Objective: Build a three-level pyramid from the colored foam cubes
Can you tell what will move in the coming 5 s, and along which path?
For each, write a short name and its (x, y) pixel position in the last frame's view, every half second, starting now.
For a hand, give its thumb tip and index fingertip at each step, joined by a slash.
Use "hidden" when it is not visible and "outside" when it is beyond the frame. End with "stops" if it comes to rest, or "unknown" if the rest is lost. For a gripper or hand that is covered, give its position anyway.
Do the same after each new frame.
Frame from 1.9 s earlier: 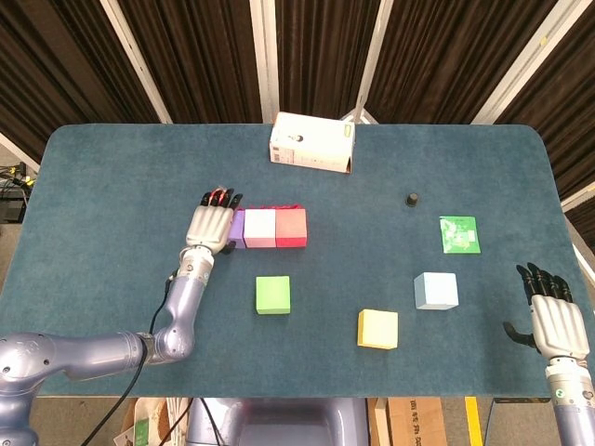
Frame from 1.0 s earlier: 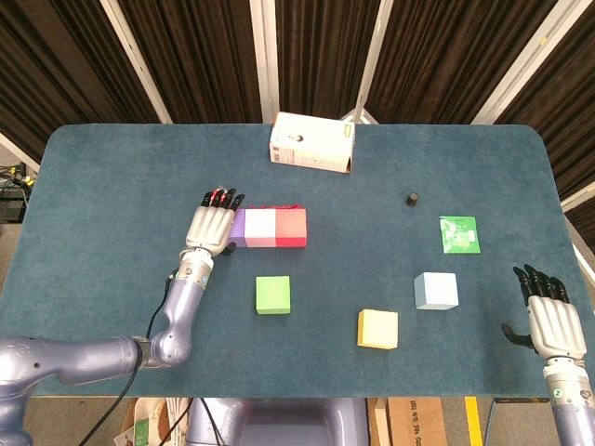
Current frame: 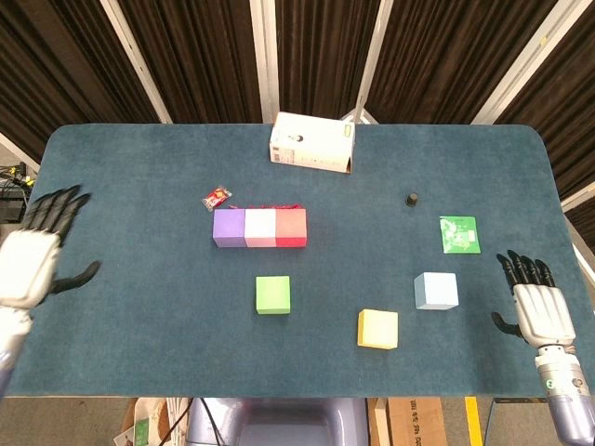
light blue foam cube: (436, 291) (436, 291) (436, 291) (436, 291) (436, 291) (436, 291) (436, 289) (436, 289) (435, 289) (434, 282) (411, 260)
left robot hand: (99, 262)/(90, 194) (41, 295)/(18, 229) (29, 312)/(3, 247) (28, 316)/(0, 252) (29, 315)/(3, 252) (31, 313)/(5, 252) (31, 312)/(2, 250) (30, 310)/(0, 248) (29, 309)/(0, 247) (28, 308)/(0, 246) (21, 300)/(0, 239)
right robot hand: (493, 312)/(497, 255) (472, 327)/(469, 261) (445, 314)/(438, 248) (442, 311)/(437, 248) (443, 311)/(439, 252) (440, 311)/(437, 258) (438, 305)/(435, 260) (436, 305)/(435, 266) (435, 304)/(434, 268) (433, 299)/(433, 262) (414, 276)/(411, 237)

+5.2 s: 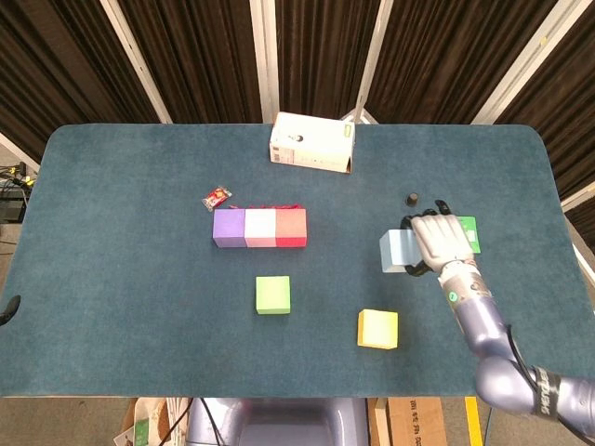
light blue foam cube: (402, 251) (331, 220) (306, 215) (294, 214) (285, 215) (278, 215) (272, 215) stops
right robot hand: (405, 267)/(402, 228) (332, 234)/(333, 195) (305, 229)/(306, 190) (293, 229)/(293, 190) (282, 230)/(283, 192) (276, 229)/(276, 192) (270, 229)/(270, 191) stops

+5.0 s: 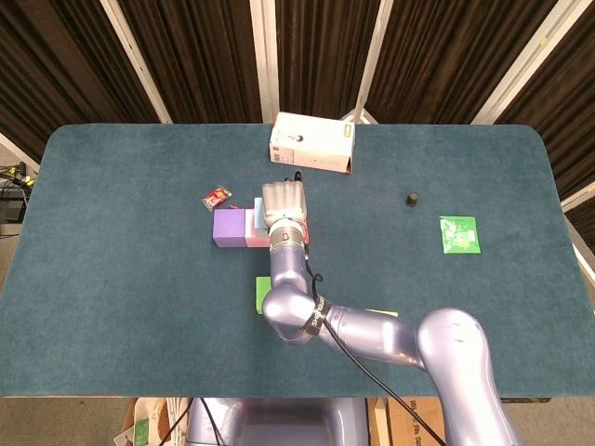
right robot hand: (269, 231)/(268, 194) (268, 230)/(267, 193) (269, 229)/(267, 191) (268, 230)/(266, 191) (267, 230)/(265, 191) (265, 230)/(264, 189) (264, 231)/(263, 188) (263, 232)/(262, 186) (261, 234)/(258, 186) (259, 235)/(253, 186) (258, 235)/(252, 184)

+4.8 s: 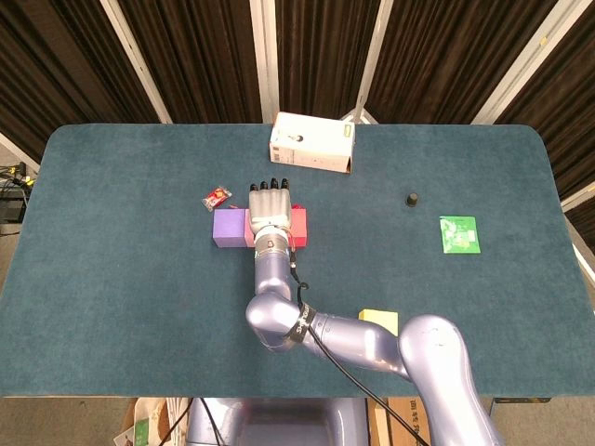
left robot hand: outside outside outside outside outside (14, 286)/(0, 223) (57, 302)/(36, 233) (109, 307)/(114, 239) (157, 305)/(175, 239) (194, 312)/(211, 250) (232, 321)/(250, 261)
right robot hand: (258, 235)/(253, 185) (258, 234)/(251, 183) (258, 234)/(252, 184) (259, 235)/(253, 184) (287, 231)/(286, 171) (409, 229)/(426, 163) (479, 269)/(501, 208) (504, 308)/(522, 252) (507, 308)/(524, 254) stops

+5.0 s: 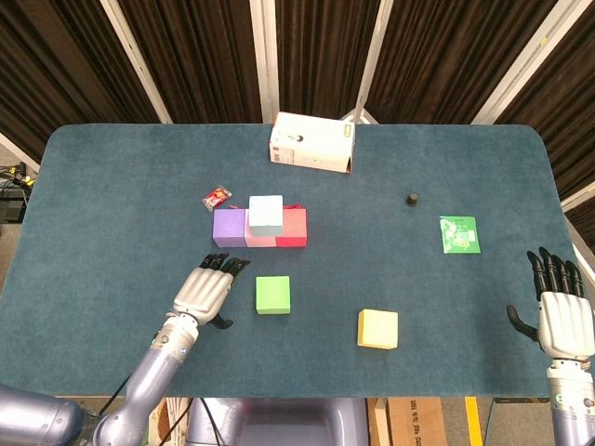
green foam cube: (272, 295) (272, 295) (272, 294) (272, 293) (268, 293) (248, 290) (197, 258) (177, 221) (185, 209) (192, 206) (202, 208)
left robot hand: (232, 321)/(250, 261) (253, 318)/(266, 263) (263, 313)/(275, 266) (266, 310)/(277, 270) (262, 309)/(274, 271) (241, 307)/(255, 269) (189, 278)/(200, 236) (170, 238)/(180, 198) (178, 224)/(189, 186) (186, 220)/(197, 183) (195, 221)/(205, 185)

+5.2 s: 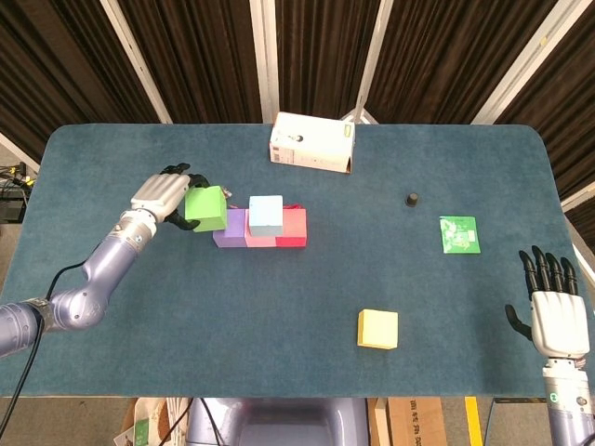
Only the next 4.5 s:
green foam cube: (205, 208) (209, 211) (219, 212) (225, 213) (226, 214) (229, 214) stops
left robot hand: (199, 222)/(208, 186) (203, 224)/(213, 188) (214, 226)/(224, 190) (218, 226)/(229, 190) (220, 227)/(230, 191) (224, 227)/(234, 192) stops
right robot hand: (508, 305)/(521, 251) (498, 315)/(503, 259) (498, 313)/(504, 258) (498, 312)/(505, 257) (499, 313)/(504, 258) (500, 312)/(506, 257) stops

